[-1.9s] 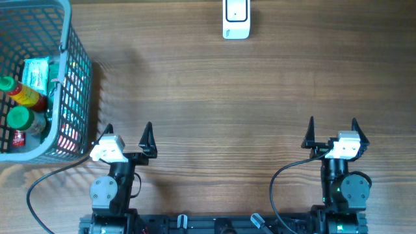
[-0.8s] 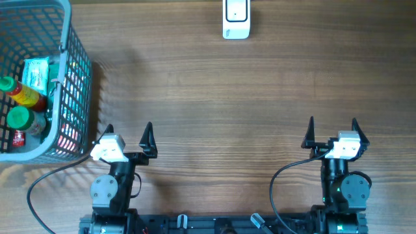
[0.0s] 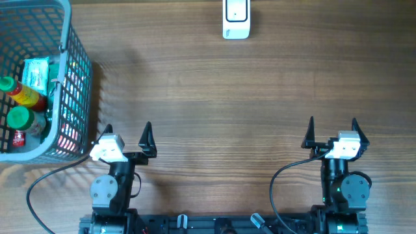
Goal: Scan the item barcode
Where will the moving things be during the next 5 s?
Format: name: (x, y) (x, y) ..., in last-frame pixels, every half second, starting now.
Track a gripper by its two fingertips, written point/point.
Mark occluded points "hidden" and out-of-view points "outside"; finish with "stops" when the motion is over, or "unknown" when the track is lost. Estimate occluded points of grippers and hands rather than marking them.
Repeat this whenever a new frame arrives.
red sauce bottle with yellow label: (24, 95) (24, 95) (24, 95) hidden (25, 96) (20, 85) (12, 66) (3, 48) (33, 39) (89, 37) (145, 35)
robot's left gripper: (113, 125)/(146, 123) (119, 115)/(154, 123) (82, 75)/(127, 71) (13, 63)/(40, 28) (1, 99)/(11, 64) outside/(8, 63) (15, 86)/(19, 75) outside outside outside (106, 12)/(111, 6)

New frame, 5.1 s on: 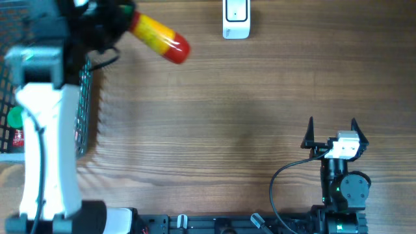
red sauce bottle with yellow label: (156, 35) (225, 83) (250, 119) (242, 134) stops
small jar with green lid: (26, 120) (26, 120) (26, 120) (26, 120) (26, 120) (26, 120) (27, 120) (27, 120) (28, 120) (30, 77) (95, 72)
robot's left gripper: (131, 15)/(136, 9) (220, 62)/(226, 59) (251, 99)/(257, 98) (229, 114)/(258, 114) (144, 43)/(182, 27) outside/(7, 67) (28, 126)/(34, 94) (27, 129)/(34, 100) (32, 126)/(36, 110) outside (150, 81)/(167, 70)

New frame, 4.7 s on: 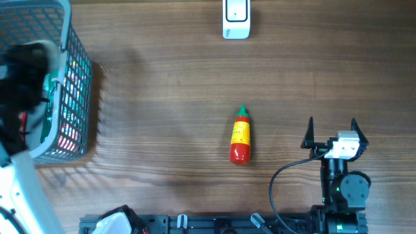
small jar with green lid: (42, 58) (141, 84) (215, 103) stops
small pink and red packet: (68, 138) (68, 138) (68, 138) (68, 138) (68, 138) (68, 136) (67, 127) (68, 120) stops
robot's left gripper: (47, 71)/(55, 51) (189, 95)/(207, 90) (208, 108)/(224, 106) (192, 66)/(228, 65) (23, 59)/(53, 24) (39, 132)/(48, 99) (71, 153)/(79, 124) (76, 143)/(77, 139) (23, 101)/(23, 101) (26, 110)/(33, 71) (59, 129)/(65, 99)

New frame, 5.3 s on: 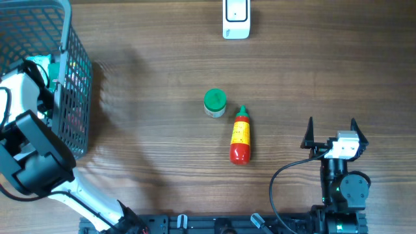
small pink and red packet: (72, 120) (73, 117) (94, 105) (116, 92) (168, 128) (165, 152) (140, 172) (134, 177) stops
green 3M gloves pouch: (60, 101) (60, 101) (60, 101) (60, 101) (60, 101) (60, 101) (60, 101) (59, 101) (59, 101) (58, 101) (52, 98)
robot's left gripper: (73, 135)/(77, 110) (72, 127)/(73, 125) (28, 100)/(28, 96) (103, 83)/(106, 77) (175, 127)/(184, 122) (151, 107)/(181, 89) (38, 63)/(61, 23) (14, 115)/(17, 79) (50, 108)/(71, 87) (53, 106)/(72, 97) (59, 102)/(59, 102)

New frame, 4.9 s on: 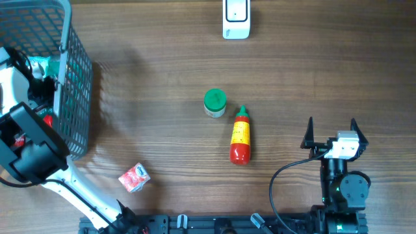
green 3M gloves pouch: (53, 99) (41, 91) (27, 72) (22, 57) (138, 64) (181, 105) (190, 111) stops
robot's left gripper: (60, 103)/(60, 103) (43, 89)/(43, 89) (16, 70)/(16, 70) outside (134, 58)/(134, 58) (183, 100)/(183, 100) (172, 106)/(198, 92) (123, 46)/(160, 32) outside/(9, 50) (31, 98)/(31, 68) (33, 90)/(32, 62)

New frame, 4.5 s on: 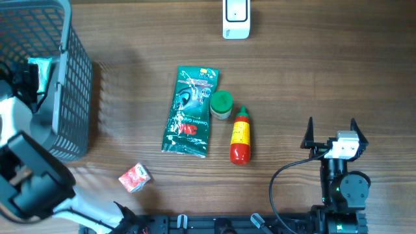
light teal wipes packet: (36, 76) (38, 75) (39, 73) (40, 73) (40, 73) (40, 73) (40, 73) (39, 71) (8, 36) (82, 47) (185, 72)
robot's left gripper: (31, 98)/(31, 68) (33, 90)/(32, 62) (36, 83)/(36, 83) outside outside/(4, 39) (24, 70)/(56, 61) (25, 76)/(55, 67) (39, 75)/(49, 71) (15, 59)/(25, 53) (44, 20)/(51, 18) (180, 77)/(185, 76)

